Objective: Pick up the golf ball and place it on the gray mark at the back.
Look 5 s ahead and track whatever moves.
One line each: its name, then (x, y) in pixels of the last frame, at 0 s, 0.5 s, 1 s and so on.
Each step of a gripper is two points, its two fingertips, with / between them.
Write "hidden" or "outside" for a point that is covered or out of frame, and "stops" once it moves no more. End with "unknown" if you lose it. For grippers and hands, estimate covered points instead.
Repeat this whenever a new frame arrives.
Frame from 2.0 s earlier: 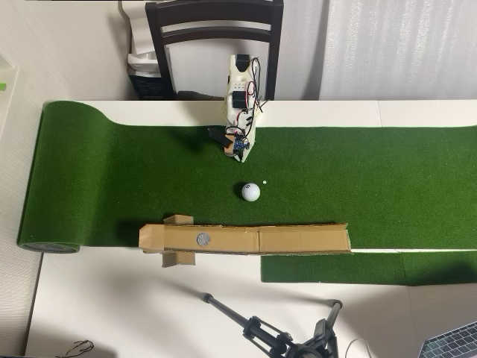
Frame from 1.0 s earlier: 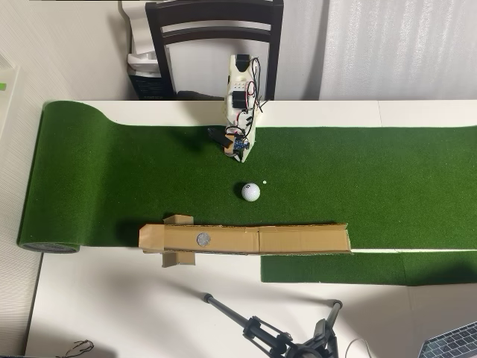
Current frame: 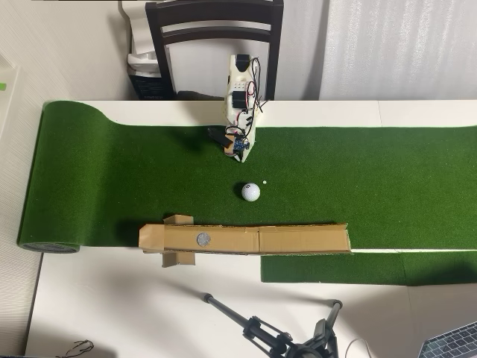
gripper: (239, 165)/(239, 165) (239, 165)/(239, 165) (239, 165)/(239, 165) (239, 165)/(239, 165) (239, 165)/(239, 165) (239, 165)/(239, 165) (239, 167)/(242, 161) (239, 165)/(243, 158) (244, 171)/(248, 161) (254, 192)/(259, 171) (261, 193)/(266, 169)

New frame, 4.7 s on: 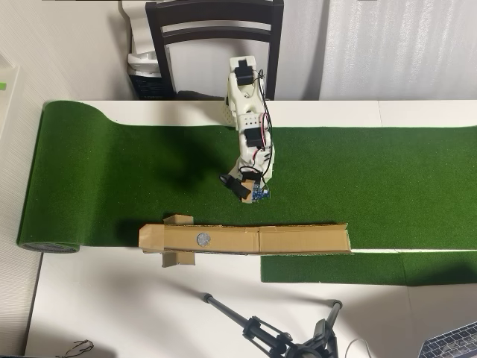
gripper: (255, 195)/(260, 173) (267, 192)/(271, 168) (262, 193)/(269, 169) (263, 205)/(270, 182) (263, 205)/(270, 181) (266, 204)/(271, 180) (261, 198)/(267, 174) (257, 199)/(264, 175) (259, 200)/(266, 176) (260, 204)/(265, 184) (261, 204)/(265, 186)

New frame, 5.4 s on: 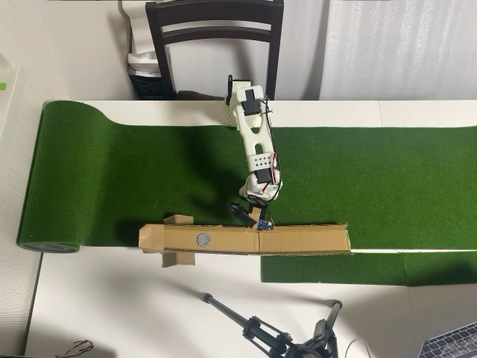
white golf ball: hidden hidden hidden hidden (217, 236) hidden hidden hidden hidden (265, 239) (348, 239)
gripper: (260, 204)/(265, 187) (260, 205)/(264, 190) (262, 212)/(267, 197) (235, 230)/(243, 216) (220, 252)/(226, 239) (220, 256)/(223, 243) (214, 256)/(217, 242) (213, 255)/(215, 241) (213, 255)/(215, 240) (213, 254)/(215, 235) (237, 233)/(236, 212)

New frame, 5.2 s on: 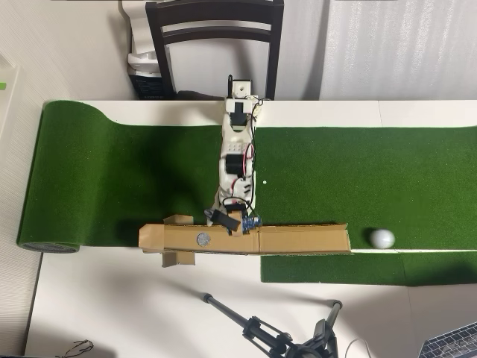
white golf ball: (382, 239) (439, 233) hidden hidden hidden hidden hidden hidden hidden hidden hidden
gripper: (236, 232)/(236, 211) (235, 212)/(235, 194) (228, 180)/(230, 168) (227, 147)/(229, 139) (231, 138)/(233, 134) (233, 157)/(233, 155) (240, 169)/(239, 164) (240, 168)/(239, 163) (235, 161)/(234, 157) (241, 168)/(243, 157) (246, 168)/(248, 157)

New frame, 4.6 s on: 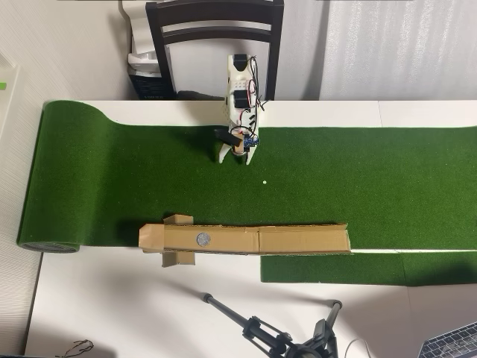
gripper: (244, 168)/(246, 157) (245, 169)/(247, 160) (246, 170)/(246, 170) (245, 169)/(245, 169) stops

